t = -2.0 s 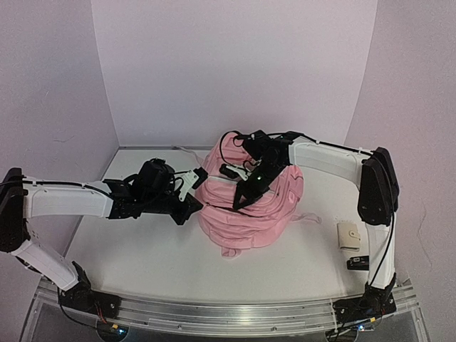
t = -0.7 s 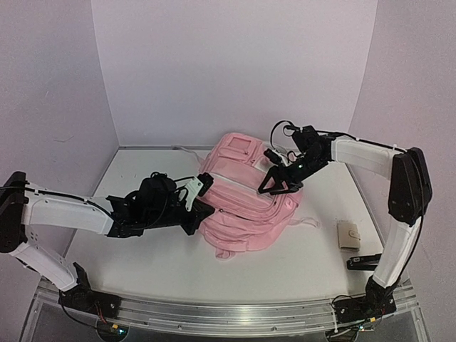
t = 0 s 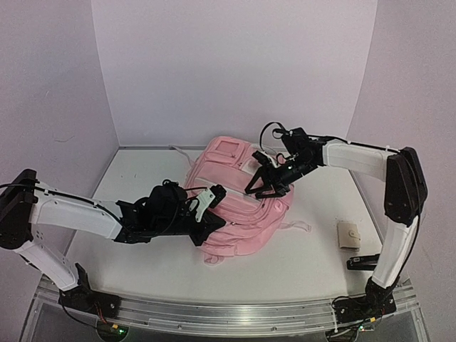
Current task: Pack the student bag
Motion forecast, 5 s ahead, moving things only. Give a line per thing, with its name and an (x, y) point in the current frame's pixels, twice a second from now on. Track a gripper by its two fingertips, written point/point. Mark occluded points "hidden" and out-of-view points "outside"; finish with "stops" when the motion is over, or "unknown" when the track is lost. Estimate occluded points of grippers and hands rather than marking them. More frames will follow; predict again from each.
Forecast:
pink backpack: (239, 196) (237, 195) (226, 195) (220, 193) stops
left gripper: (226, 224)/(226, 222) (219, 218)/(219, 216) (236, 222)/(236, 220) (260, 242)/(255, 230) (225, 199)/(224, 196) (215, 198)/(215, 196) (212, 197)/(212, 195) (207, 210)/(206, 208) (212, 228)/(211, 226) (221, 228)/(220, 226) (218, 229)/(217, 226)
right gripper: (246, 192)/(256, 197) (260, 212)/(268, 217) (244, 211)/(251, 216) (242, 202)/(249, 207) (247, 210)/(249, 213) (244, 223)/(245, 226) (241, 229)/(243, 231) (241, 225)/(243, 227) (239, 223)/(241, 225) (237, 222)/(239, 225) (248, 212)/(250, 214)

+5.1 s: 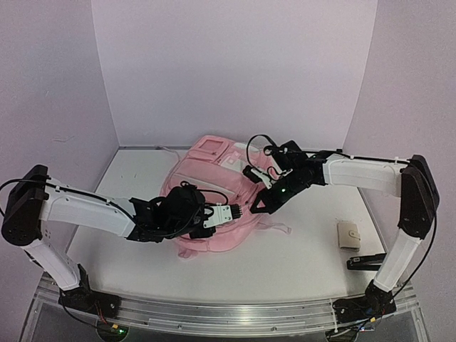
pink backpack: (217, 194) (216, 194) (227, 194) (231, 194) (230, 194) (226, 195) stops
left gripper: (217, 229)/(217, 227) (213, 227)/(213, 225) (214, 214)/(214, 211) (210, 201)/(209, 199) (202, 193)/(201, 191) (199, 191)/(198, 189) (197, 191)/(197, 189) (197, 191)/(196, 189) (197, 192)/(196, 190) (203, 202)/(202, 200) (210, 214)/(208, 212)
right gripper: (250, 210)/(252, 212) (255, 197)/(257, 199) (270, 183)/(271, 185) (271, 186)/(273, 189) (265, 195)/(267, 197) (255, 200)/(257, 203) (249, 202)/(251, 204) stops

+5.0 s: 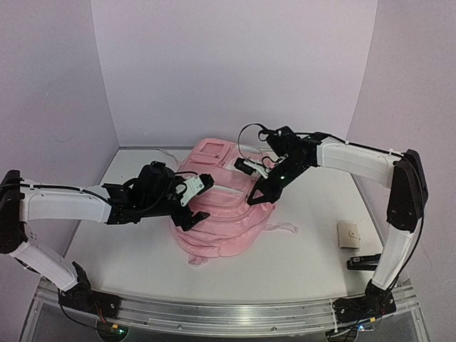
left gripper: (210, 215)/(209, 213) (210, 209)/(208, 207) (209, 203)/(208, 201) (208, 198)/(207, 195) (204, 189)/(191, 180) (221, 207)/(216, 203) (230, 211)/(229, 209) (235, 211)/(234, 209) (228, 207)/(228, 205) (206, 199)/(205, 197) (187, 193)/(186, 191)
right gripper: (247, 202)/(249, 204) (238, 209)/(240, 211) (229, 216)/(231, 218) (220, 223)/(222, 225) (239, 190)/(240, 192) (238, 188)/(248, 191) (234, 191)/(246, 196) (233, 193)/(243, 197) (235, 193)/(242, 197) (239, 194)/(243, 198) (243, 195)/(244, 198)

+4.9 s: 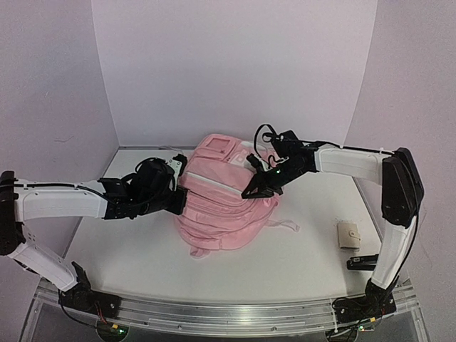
pink backpack: (227, 192) (229, 194) (234, 195) (236, 196) (233, 194) (230, 192) (226, 188) stops
black stapler: (369, 262) (369, 262) (369, 262) (369, 262) (369, 262) (369, 262) (369, 262) (369, 262) (369, 261) (366, 255) (339, 230)
beige wallet: (348, 236) (348, 236) (348, 236) (348, 236) (348, 236) (348, 236) (348, 236) (348, 236) (348, 236) (347, 232) (343, 217)
left gripper: (187, 192)/(187, 190) (185, 195)/(185, 193) (199, 204)/(199, 202) (203, 202)/(203, 201) (196, 194)/(196, 193) (186, 178)/(186, 177) (182, 167)/(181, 166) (188, 171)/(187, 170) (186, 169)/(186, 168) (184, 168)/(184, 166) (182, 168)/(181, 167)
right gripper: (242, 195)/(243, 198) (252, 193)/(254, 195) (256, 179)/(258, 181) (228, 200)/(230, 202) (228, 196)/(231, 197) (222, 193)/(225, 195) (239, 203)/(241, 205) (330, 234)/(333, 235) (345, 251)/(348, 247) (352, 255)/(355, 248) (325, 228)/(327, 222)

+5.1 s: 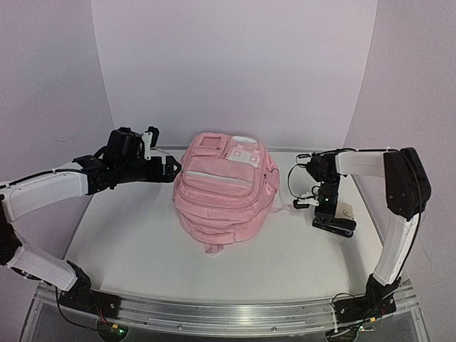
black stapler: (334, 226) (306, 209) (274, 177) (246, 170) (239, 170) (250, 169) (253, 171) (251, 170) (236, 178) (225, 185) (225, 185)
left gripper: (182, 168)/(181, 167) (189, 173)/(188, 171) (217, 173)/(216, 171) (234, 174)/(231, 171) (233, 179)/(231, 170) (258, 180)/(248, 170) (263, 178)/(249, 172) (257, 176)/(248, 172) (242, 180)/(234, 177) (229, 187)/(222, 183) (231, 188)/(222, 185)
right gripper: (320, 224)/(322, 218) (296, 197)/(298, 191) (271, 162)/(272, 156) (245, 152)/(246, 146) (239, 153)/(239, 146) (257, 152)/(253, 145) (260, 154)/(255, 149) (260, 155)/(254, 148) (264, 141)/(238, 129) (261, 143)/(240, 133) (261, 169)/(243, 160)

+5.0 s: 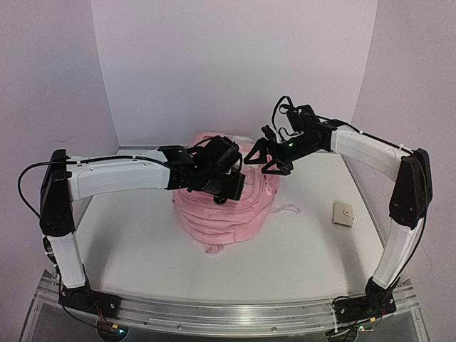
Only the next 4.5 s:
black stapler: (225, 185) (225, 185) (220, 187) (190, 176) (160, 175) (158, 179) (156, 182) (163, 186) (181, 191) (195, 195)
left gripper: (232, 188)/(222, 185) (230, 189)/(221, 186) (225, 190)/(216, 187) (195, 182)/(189, 177) (166, 182)/(160, 177) (164, 185)/(158, 181) (163, 188)/(156, 184) (170, 192)/(163, 188) (186, 197)/(180, 193) (199, 201)/(195, 197)
right gripper: (261, 171)/(244, 162) (266, 166)/(249, 155) (264, 164)/(249, 155) (240, 171)/(238, 169) (216, 207)/(213, 204) (217, 200)/(214, 197) (218, 193)/(215, 190) (217, 185)/(215, 182) (216, 174)/(214, 171) (215, 166)/(213, 163)

